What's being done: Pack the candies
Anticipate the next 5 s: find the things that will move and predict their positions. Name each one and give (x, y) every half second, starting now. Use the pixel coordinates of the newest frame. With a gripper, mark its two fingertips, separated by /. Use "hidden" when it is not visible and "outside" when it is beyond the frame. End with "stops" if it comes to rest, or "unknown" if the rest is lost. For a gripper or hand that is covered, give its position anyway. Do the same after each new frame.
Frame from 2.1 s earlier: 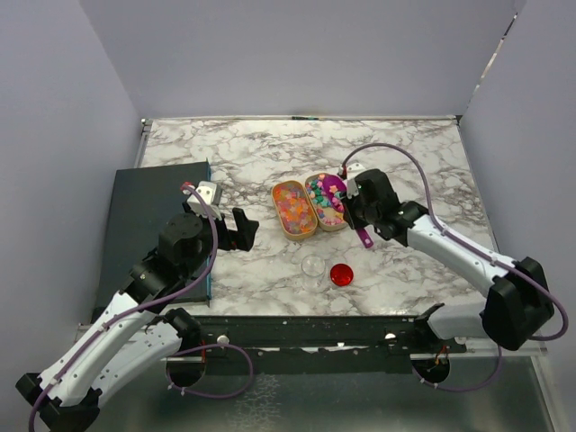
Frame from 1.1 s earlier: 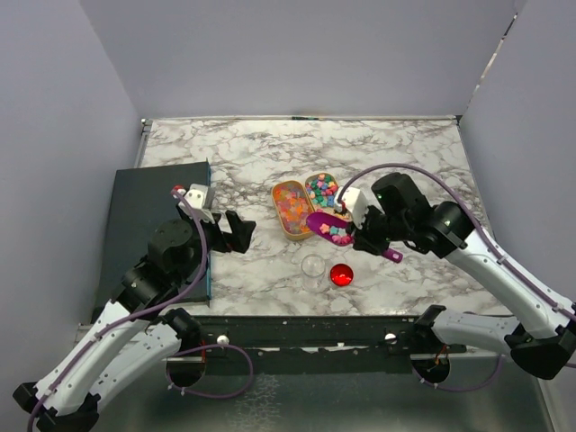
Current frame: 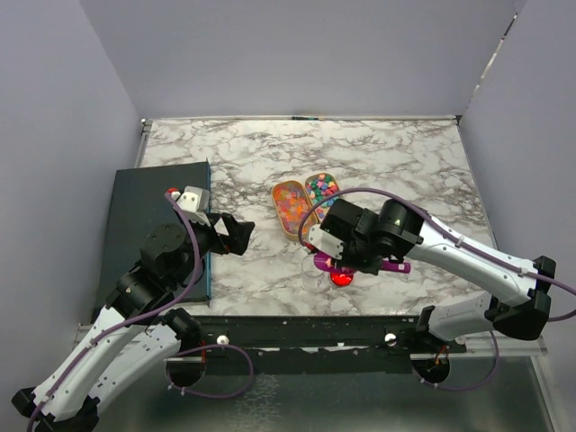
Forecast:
purple plastic scoop: (356, 264) (356, 263) (355, 263) hidden hidden hidden hidden (347, 251) (331, 248) (315, 250) (307, 252)
robot's left gripper: (221, 214)/(253, 222) (221, 214)/(253, 222) (221, 214)/(253, 222) (221, 214)/(253, 222) (221, 214)/(253, 222) (222, 214)/(254, 222) (222, 214)/(254, 222) (225, 215)/(257, 223) (242, 219)/(270, 231) (250, 221)/(277, 235) (254, 223)/(281, 237)
robot's right gripper: (364, 267)/(364, 261) (362, 265)/(363, 258) (360, 265)/(361, 258) (360, 263)/(360, 256) (359, 262)/(358, 255) (362, 258)/(361, 252) (363, 255)/(362, 248) (363, 250)/(362, 244) (346, 251)/(347, 244) (319, 258)/(320, 252) (318, 257)/(319, 250)

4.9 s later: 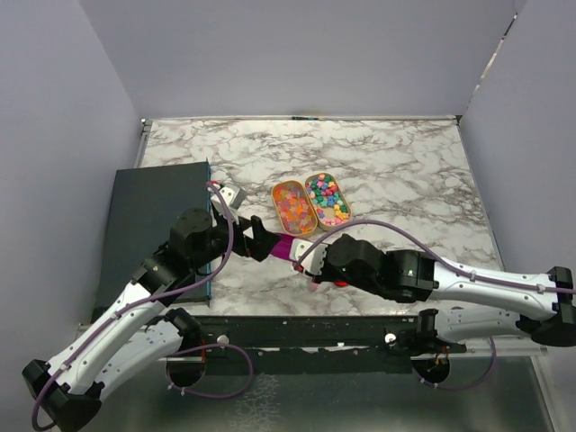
purple plastic scoop: (306, 252) (312, 253) (319, 254) (323, 237) (328, 220) (330, 203) (337, 206) (343, 208) (345, 211) (341, 212) (335, 210)
robot's left gripper: (254, 222)/(280, 236) (259, 223)/(285, 237) (264, 225)/(288, 240) (263, 224)/(288, 239) (251, 214)/(278, 228) (237, 209)/(266, 222) (236, 211)/(265, 224) (234, 212)/(264, 225) stops
robot's right gripper: (315, 257)/(317, 251) (326, 258)/(327, 251) (328, 260)/(330, 253) (325, 258)/(327, 251) (331, 243)/(334, 237) (343, 213)/(347, 208) (348, 203)/(352, 199) (350, 207)/(355, 204) (348, 213)/(352, 210) (342, 215)/(347, 212) (335, 212)/(340, 210)

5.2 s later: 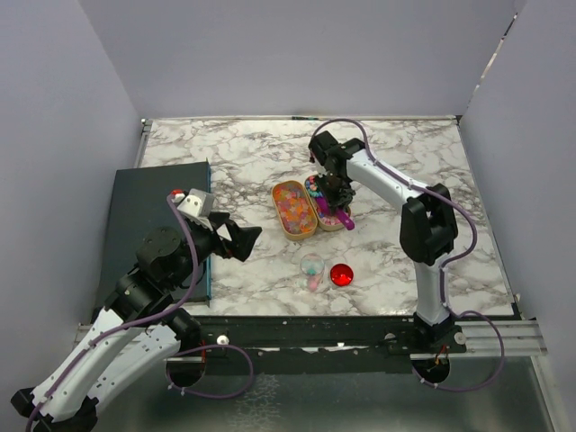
purple plastic scoop: (333, 210) (332, 211) (331, 212) (331, 212) (334, 213) (339, 212) (342, 203) (345, 214) (349, 234) (353, 259) (356, 264)
robot's right gripper: (334, 213)/(339, 211) (332, 214)/(337, 213) (332, 213)/(336, 212) (331, 213)/(336, 211) (334, 215)/(339, 213) (342, 218)/(346, 216) (345, 211)/(350, 208) (349, 221)/(353, 216) (359, 243)/(361, 238) (363, 266)/(363, 260) (365, 268)/(366, 261)

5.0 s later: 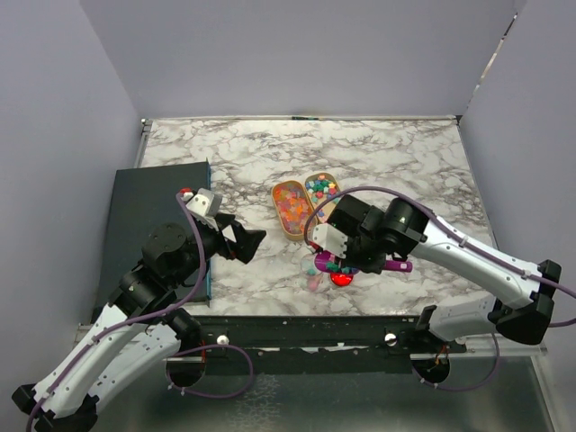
purple plastic scoop: (356, 264) (356, 263) (354, 262) hidden (351, 254) (352, 250) (332, 252) (318, 254) (317, 257) (319, 257) (319, 239)
robot's left gripper: (237, 216)/(265, 231) (236, 216)/(265, 231) (236, 216)/(264, 231) (236, 216)/(264, 231) (236, 216)/(264, 231) (237, 216)/(265, 231) (245, 219)/(272, 236) (260, 224)/(283, 244) (264, 224)/(286, 244) (267, 224)/(289, 245) (254, 220)/(280, 236)
robot's right gripper: (365, 268)/(366, 261) (361, 265)/(361, 259) (359, 264)/(359, 258) (361, 260)/(360, 254) (361, 257)/(360, 251) (361, 251)/(359, 245) (347, 249)/(347, 243) (329, 259)/(330, 252) (329, 262)/(331, 255) (331, 264)/(333, 257) (327, 247)/(329, 240)

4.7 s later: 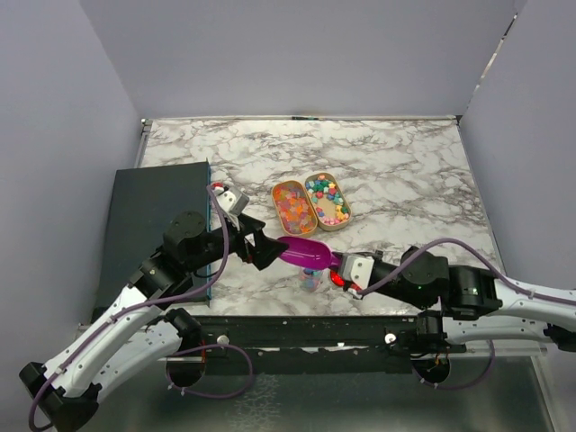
purple plastic scoop: (318, 256) (320, 228) (328, 201) (344, 205) (343, 213) (340, 214) (336, 211) stops
robot's left gripper: (266, 224)/(288, 243) (241, 214)/(270, 228) (227, 211)/(257, 222) stops
robot's right gripper: (329, 261)/(330, 254) (332, 234)/(335, 228) (337, 207)/(341, 202) (343, 206)/(348, 203) (344, 213)/(350, 211) (342, 214)/(348, 213) (339, 213)/(344, 212) (336, 210)/(341, 209) stops

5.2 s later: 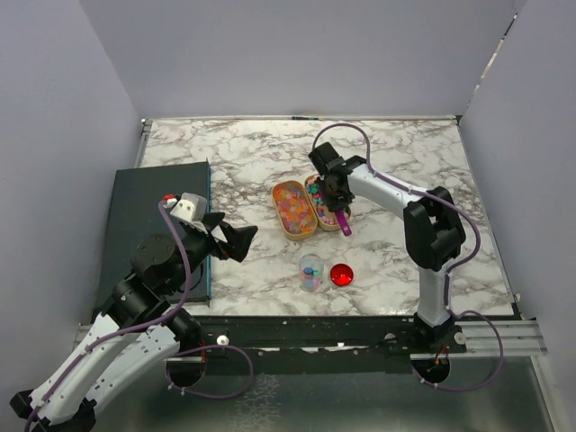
purple plastic scoop: (334, 211) (335, 213) (337, 213) (330, 215) (322, 230) (325, 240) (333, 244) (337, 250) (347, 259) (353, 263) (354, 261)
robot's left gripper: (226, 213)/(256, 226) (228, 214)/(258, 226) (233, 214)/(263, 227) (243, 213)/(272, 226) (260, 210)/(287, 226) (262, 218)/(289, 232) (265, 221)/(291, 236) (263, 222)/(288, 238) (249, 216)/(276, 231) (246, 219)/(274, 235) (243, 219)/(271, 235)
robot's right gripper: (334, 210)/(339, 208) (337, 217)/(342, 215) (342, 218)/(346, 215) (337, 222)/(340, 217) (330, 244)/(332, 238) (336, 249)/(337, 242) (345, 249)/(346, 243) (345, 255)/(346, 249) (356, 263)/(356, 256) stops

